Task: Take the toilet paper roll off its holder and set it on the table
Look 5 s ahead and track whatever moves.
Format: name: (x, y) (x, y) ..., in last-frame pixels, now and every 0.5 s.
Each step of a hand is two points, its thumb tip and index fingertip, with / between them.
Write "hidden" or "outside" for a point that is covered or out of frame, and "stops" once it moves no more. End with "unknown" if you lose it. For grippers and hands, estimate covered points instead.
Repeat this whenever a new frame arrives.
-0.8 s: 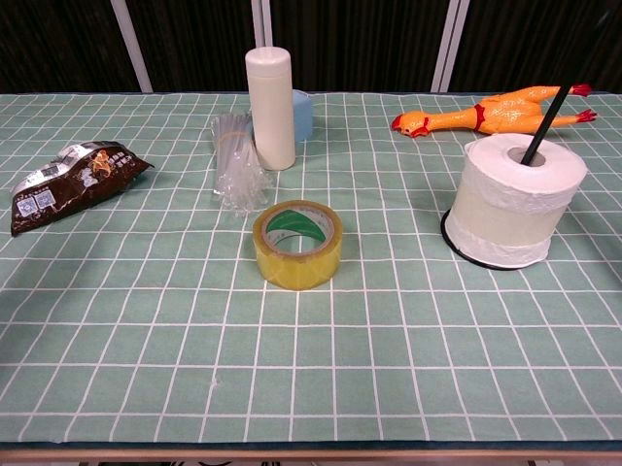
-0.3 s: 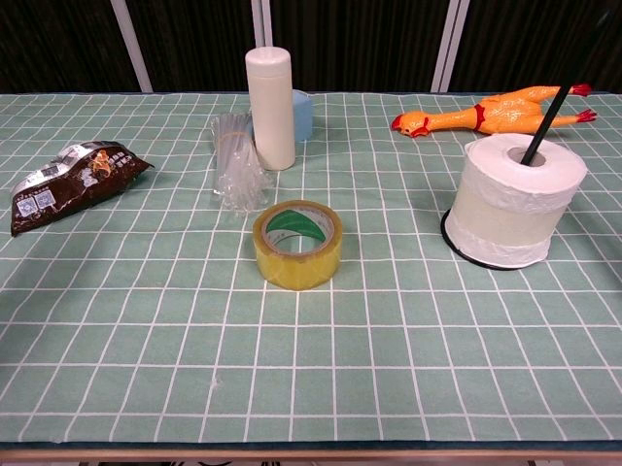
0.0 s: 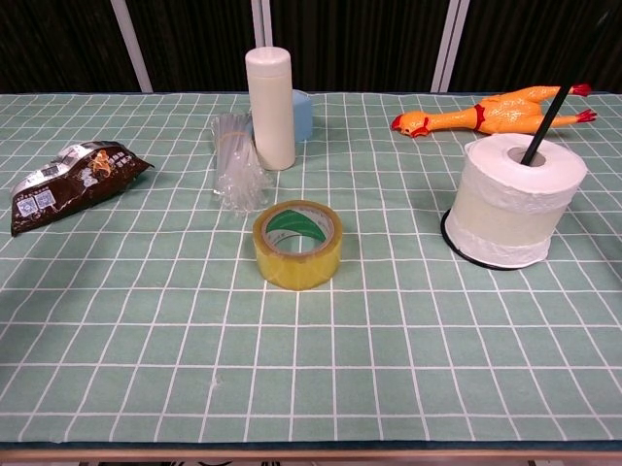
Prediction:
white toilet paper roll: (513, 200) (513, 200) (513, 200) (513, 200) (513, 200) (513, 200) (508, 199) (505, 194) (505, 192) (527, 140) (552, 59)
black wire roll holder: (520, 171) (520, 171) (520, 171) (520, 171) (520, 171) (520, 171) (518, 170) (515, 166) (514, 165) (514, 157) (516, 146)
black five-fingered robot hand: outside outside outside (570, 244)/(601, 173) (542, 225)/(583, 158) (521, 219)/(564, 153) (502, 214)/(545, 156) (492, 210)/(529, 160) (489, 212)/(521, 164) (511, 160)/(547, 115) (548, 70)/(582, 38)

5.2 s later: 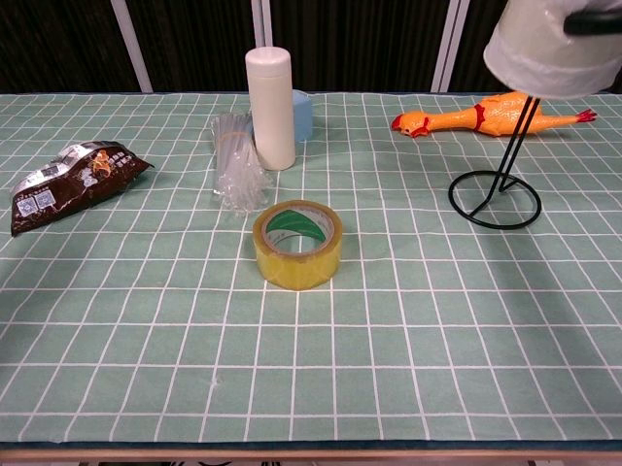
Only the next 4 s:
white toilet paper roll: (564, 19) hidden hidden hidden (620, 176) (618, 183) (620, 217) (620, 230) (620, 231)

